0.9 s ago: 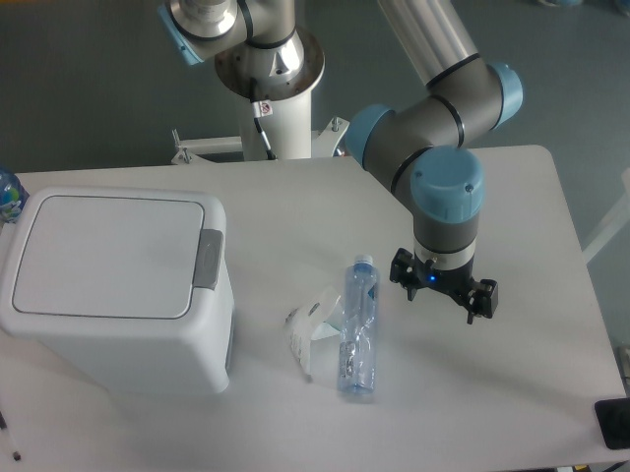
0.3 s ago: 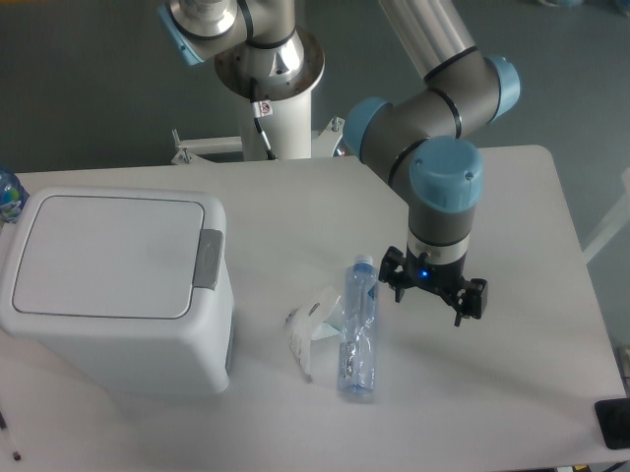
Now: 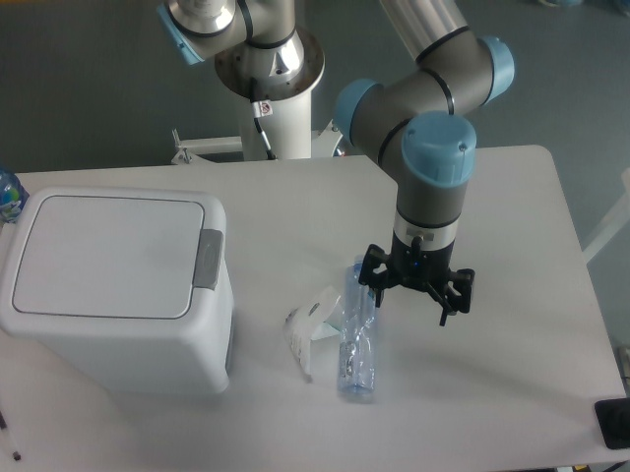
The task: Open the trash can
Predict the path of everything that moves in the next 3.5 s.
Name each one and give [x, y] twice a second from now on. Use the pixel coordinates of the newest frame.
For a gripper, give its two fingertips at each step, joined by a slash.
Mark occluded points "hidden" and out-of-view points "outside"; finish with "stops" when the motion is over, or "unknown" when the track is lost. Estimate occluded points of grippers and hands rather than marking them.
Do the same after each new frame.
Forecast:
white trash can lid: [109, 257] [109, 257] [109, 257] [109, 257] [109, 257] [109, 257] [58, 231] [17, 214]
gripper: [442, 316]/[383, 300] [446, 334]/[378, 330] [399, 320]/[329, 316] [297, 255]/[223, 243] [292, 269]/[221, 258] [296, 280]/[225, 269] [290, 280]/[220, 269] [291, 278]/[219, 267]

